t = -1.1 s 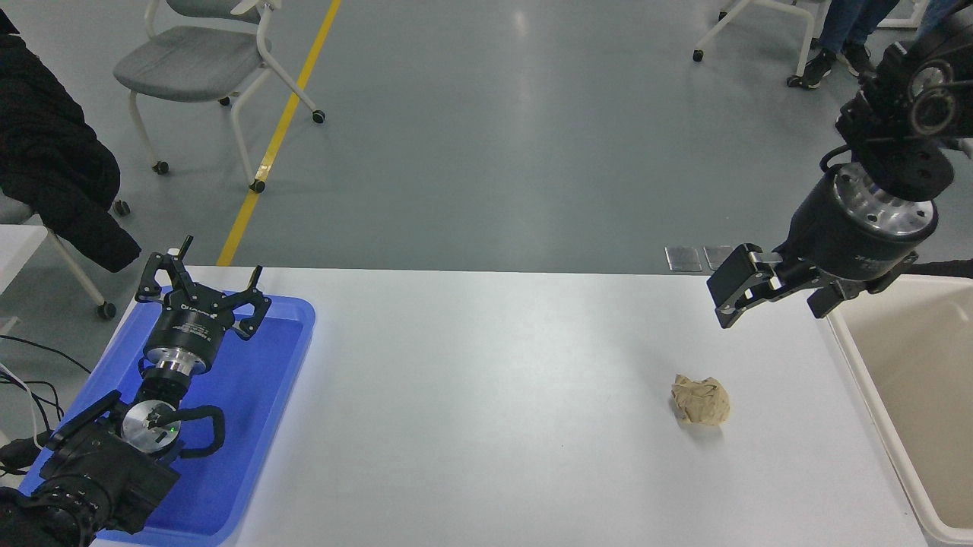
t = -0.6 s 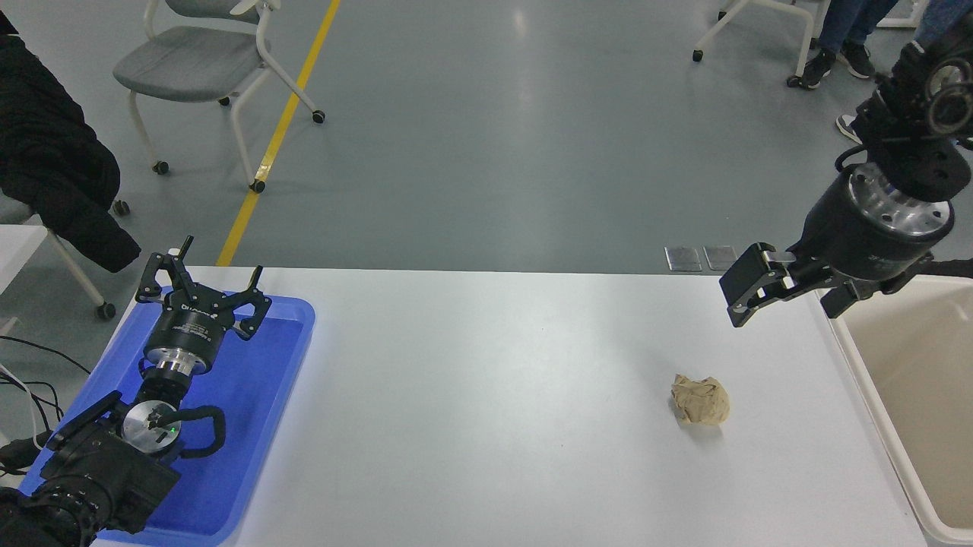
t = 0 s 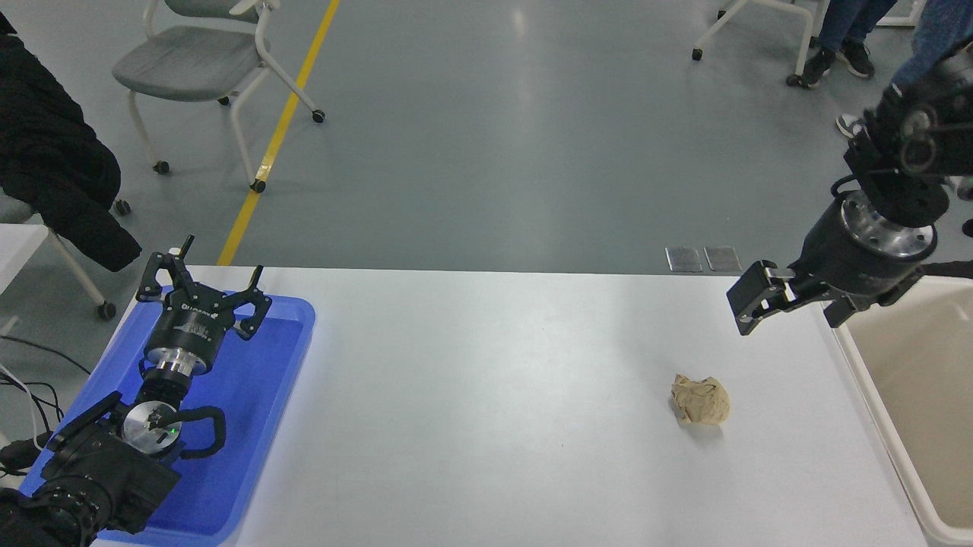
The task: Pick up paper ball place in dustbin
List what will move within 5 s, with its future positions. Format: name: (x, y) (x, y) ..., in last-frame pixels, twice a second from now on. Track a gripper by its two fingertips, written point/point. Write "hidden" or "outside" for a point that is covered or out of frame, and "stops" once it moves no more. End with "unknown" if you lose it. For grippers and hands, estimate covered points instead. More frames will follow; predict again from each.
crumpled brown paper ball: (701, 400) (701, 400) (701, 400) (701, 400) (702, 396) (720, 363) (788, 285) (844, 255) hidden hidden (955, 389)
robot's right gripper: (741, 320)/(821, 315) (719, 328)/(788, 331) (685, 358)/(746, 365) (676, 381)/(735, 388) (698, 395)/(698, 395) (718, 356)/(718, 356) (774, 272)/(774, 272) (842, 245)/(842, 245) outside outside (963, 386)/(966, 387)

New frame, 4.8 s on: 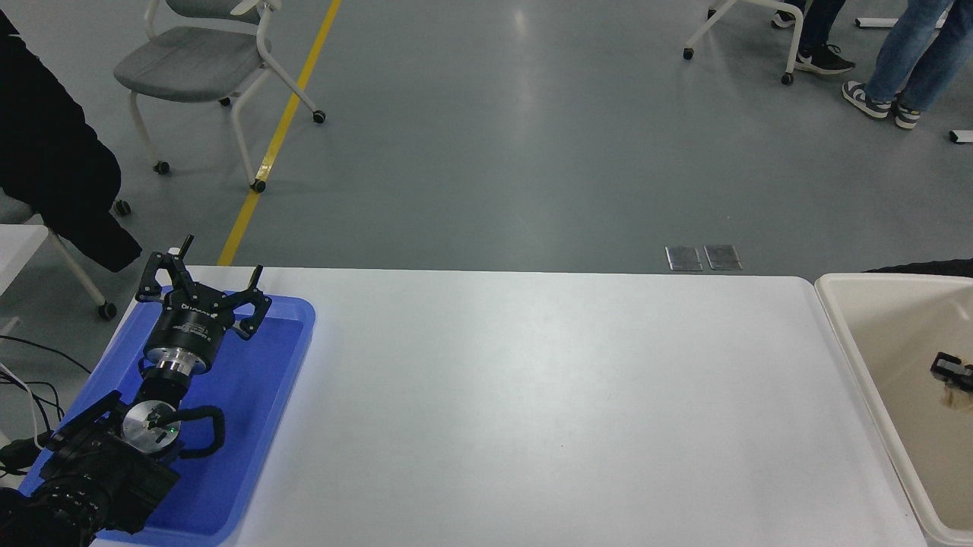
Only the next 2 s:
crumpled brown paper ball: (962, 389) (940, 390) hidden hidden hidden
robot's right gripper: outside (924, 373)/outside (915, 348)/outside (784, 264)/(787, 319) (675, 215)/(632, 263)

